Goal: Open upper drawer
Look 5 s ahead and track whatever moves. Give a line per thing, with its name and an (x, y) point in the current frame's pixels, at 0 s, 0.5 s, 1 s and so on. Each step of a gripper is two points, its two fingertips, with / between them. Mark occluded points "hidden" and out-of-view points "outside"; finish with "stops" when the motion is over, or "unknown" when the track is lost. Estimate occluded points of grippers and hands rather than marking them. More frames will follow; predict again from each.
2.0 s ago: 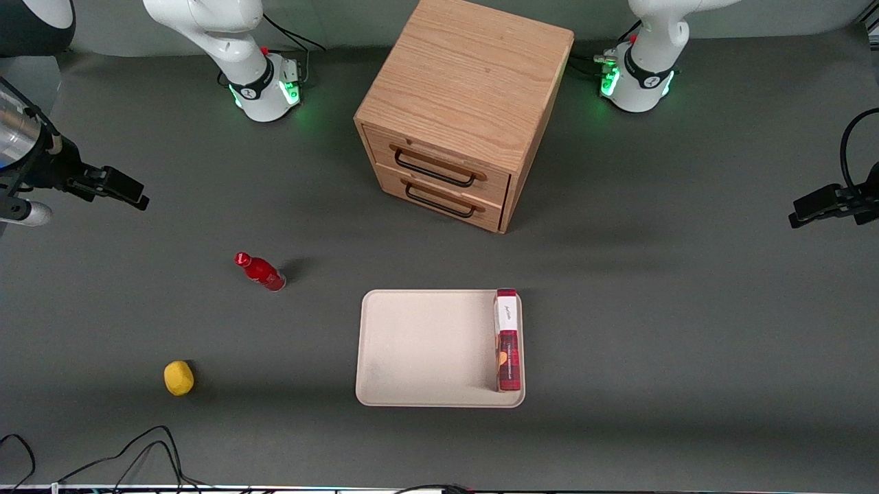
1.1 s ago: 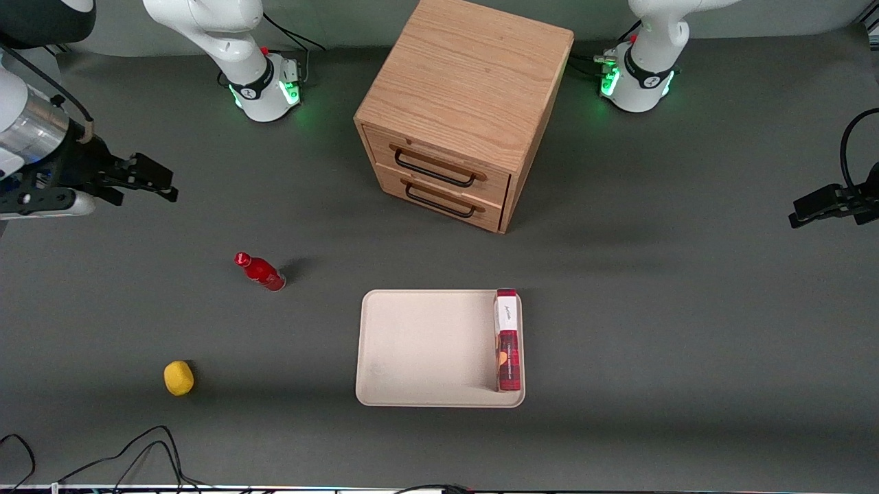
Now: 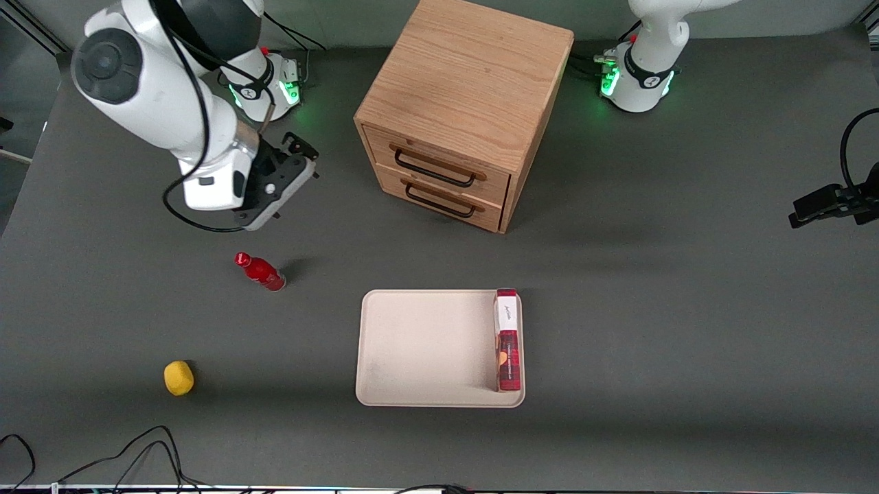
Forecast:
gripper: (278, 213)/(314, 176) (320, 216)/(351, 178) (362, 213)/(389, 173) (383, 216)/(406, 176) (403, 212)/(424, 172) (409, 210)/(428, 170) (411, 206)/(429, 167) (415, 204)/(433, 165) (417, 206)/(435, 166) (416, 209)/(434, 170) (418, 214)/(435, 176)

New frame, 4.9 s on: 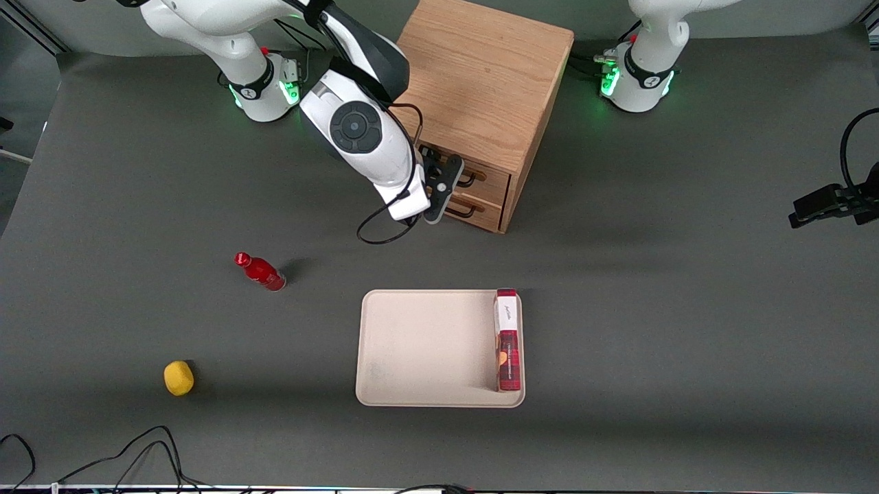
wooden upper drawer with black handle: (455, 122) (455, 122) (453, 124) (450, 132) (447, 140) (443, 148) (440, 156) (435, 165) (431, 174) (427, 183) (424, 190)
gripper: (418, 214)/(435, 176) (417, 214)/(435, 176) (416, 216)/(433, 179) (410, 225)/(429, 187) (406, 235)/(425, 197) (401, 243)/(421, 205) (392, 254)/(413, 215) (389, 264)/(410, 226) (384, 277)/(406, 238) (375, 286)/(398, 247) (371, 294)/(394, 255)

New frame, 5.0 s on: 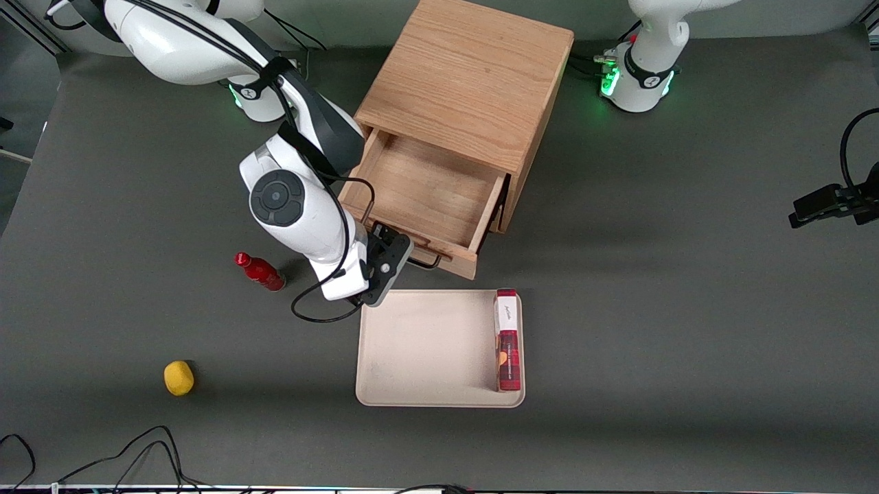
wooden upper drawer with black handle: (424, 189) (420, 198) (417, 205) (415, 212) stops
gripper: (371, 294)/(394, 255) (368, 304)/(392, 265) (360, 313)/(385, 275) (351, 317)/(377, 279) (324, 299)/(354, 260) (266, 268)/(303, 230) (190, 218)/(235, 186) (107, 180)/(160, 166) (82, 180)/(133, 176) (93, 186)/(139, 191) (79, 192)/(125, 196)

